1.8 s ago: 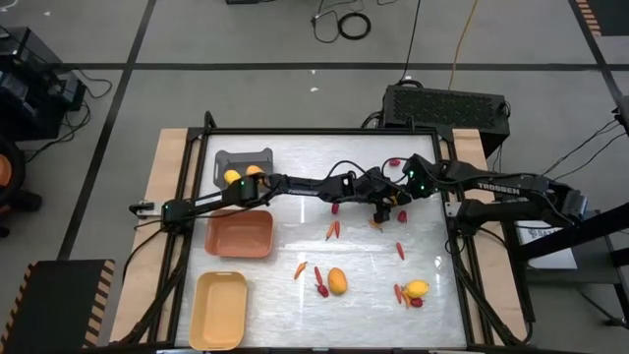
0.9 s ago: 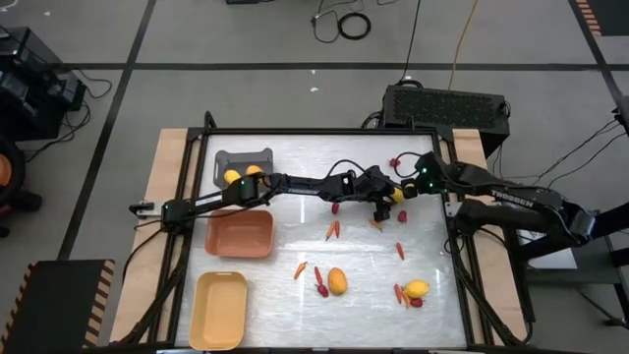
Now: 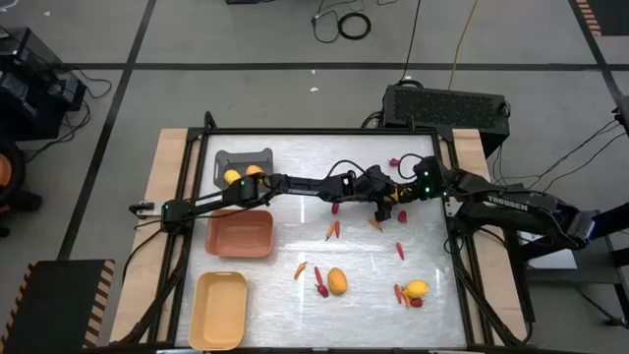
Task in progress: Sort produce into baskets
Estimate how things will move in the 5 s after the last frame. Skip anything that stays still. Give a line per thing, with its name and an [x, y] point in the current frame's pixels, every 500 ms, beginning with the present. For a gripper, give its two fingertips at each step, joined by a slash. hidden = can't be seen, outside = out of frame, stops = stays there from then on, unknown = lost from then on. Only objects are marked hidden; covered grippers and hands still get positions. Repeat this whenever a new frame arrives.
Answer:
yellow lemon: [393, 195] [392, 196] [395, 195] [369, 192] [334, 185] [311, 180] hidden hidden [234, 166] stops
robot's left gripper: [394, 185]/[398, 201] [392, 188]/[395, 202] [393, 189]/[395, 201] [377, 184]/[377, 198] [326, 179]/[325, 194] [291, 176]/[291, 192] [247, 167]/[250, 182] [236, 157]/[242, 169] [235, 153]/[242, 168] [261, 161]/[269, 176] [305, 198]/[306, 217]
robot's right gripper: [402, 192]/[402, 192] [401, 190]/[401, 190] [407, 189]/[407, 189] [407, 190]/[407, 190] [396, 194]/[396, 194] [373, 211]/[373, 211] [358, 224]/[358, 224] [355, 226]/[355, 226] [354, 222]/[354, 222] [352, 223]/[352, 223] [350, 232]/[350, 232]

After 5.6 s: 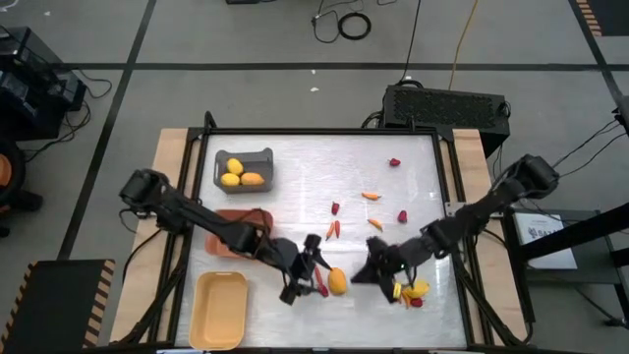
robot's left gripper: [332, 271]/[323, 292] [343, 290]/[333, 310] [352, 292]/[342, 312] [347, 289]/[337, 309] [347, 286]/[338, 305] [348, 285]/[339, 304] [348, 285]/[339, 305] [349, 285]/[339, 305] [349, 284]/[340, 304] [349, 284]/[340, 304] [340, 278]/[330, 297]
robot's right gripper: [352, 286]/[352, 286] [392, 308]/[392, 308] [419, 290]/[419, 289] [421, 296]/[419, 283] [424, 296]/[419, 280] [424, 294]/[418, 278] [423, 294]/[418, 279] [423, 294]/[418, 278] [420, 296]/[416, 281] [419, 299]/[415, 284] [416, 300]/[414, 287]

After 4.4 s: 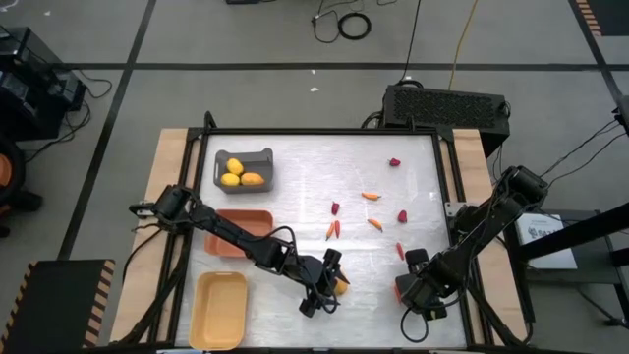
yellow lemon: hidden hidden hidden hidden hidden [314, 223] [286, 202] [263, 183] [263, 166] stops
robot's left gripper: [349, 284]/[340, 304] [343, 282]/[334, 301] [318, 256]/[310, 276] [297, 240]/[291, 261] [281, 216]/[278, 237] [275, 187]/[278, 206] [263, 168]/[270, 185] [245, 151]/[257, 164] [218, 139]/[233, 149] [222, 143]/[237, 153] [223, 145]/[238, 155]
robot's right gripper: [420, 298]/[416, 283] [417, 301]/[413, 286] [415, 300]/[413, 288] [405, 287]/[405, 275] [363, 263]/[364, 251] [311, 224]/[314, 211] [277, 202]/[281, 190] [261, 185]/[265, 175] [262, 165]/[267, 155] [260, 168]/[265, 157] [261, 170]/[268, 154]

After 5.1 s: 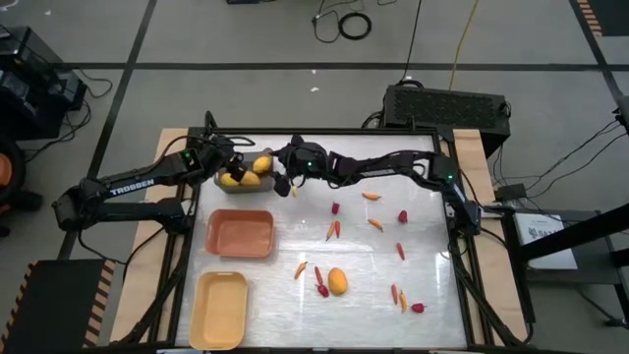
robot's left gripper: [223, 145]/[238, 155] [251, 155]/[263, 167] [303, 212]/[304, 231] [342, 268]/[337, 291] [350, 287]/[341, 308] [350, 288]/[341, 308] [348, 288]/[338, 307] [347, 277]/[338, 295] [347, 276]/[338, 295] [344, 273]/[336, 291] [342, 271]/[335, 288]
robot's right gripper: [263, 170]/[270, 154] [318, 213]/[319, 196] [363, 283]/[363, 264] [372, 309]/[375, 288] [371, 306]/[374, 285] [370, 304]/[373, 284] [373, 292]/[375, 282] [367, 295]/[367, 294] stops

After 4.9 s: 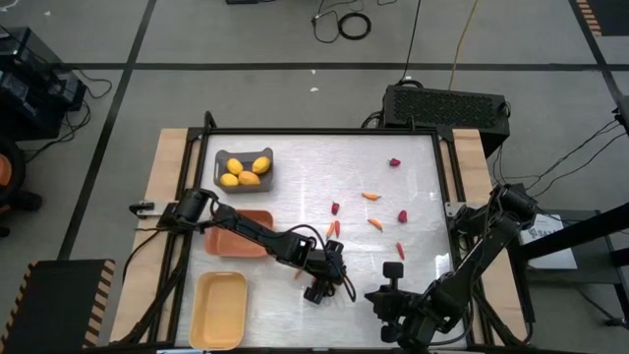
robot's left gripper: [343, 271]/[335, 288] [343, 270]/[337, 285] [313, 226]/[310, 243] [265, 166]/[271, 180] [259, 156]/[267, 167] [259, 159]/[268, 169] [259, 159]/[270, 172] [276, 179]/[282, 193] [302, 200]/[304, 219] [319, 216]/[326, 232] [324, 217]/[333, 231]
robot's right gripper: [365, 295]/[365, 295] [365, 295]/[366, 295] [366, 294]/[366, 294] [363, 291]/[363, 291] [362, 287]/[362, 287] [362, 287]/[362, 287] [362, 287]/[362, 287] [361, 286]/[361, 286] [357, 279]/[357, 279] stops

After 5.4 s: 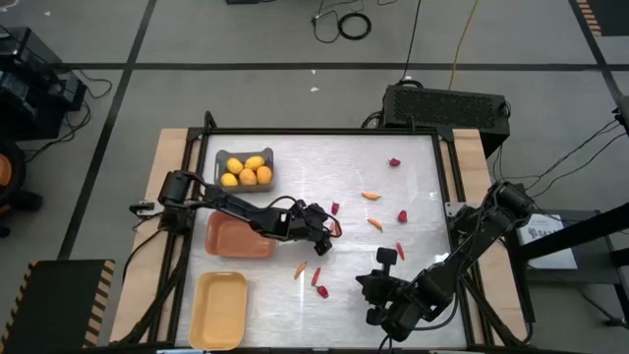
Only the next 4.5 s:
orange chili pepper: [330, 229] [328, 228] [328, 228] [327, 228] [327, 228] [327, 228] [327, 229] [327, 230] [309, 228] [279, 225]
robot's left gripper: [323, 217]/[332, 231] [323, 219]/[332, 233] [323, 219]/[331, 233] [324, 222]/[330, 231] [325, 219]/[329, 226] [323, 222]/[328, 230] [321, 225]/[326, 238] [321, 227]/[325, 235] [322, 228]/[323, 228] [282, 228]/[282, 229]

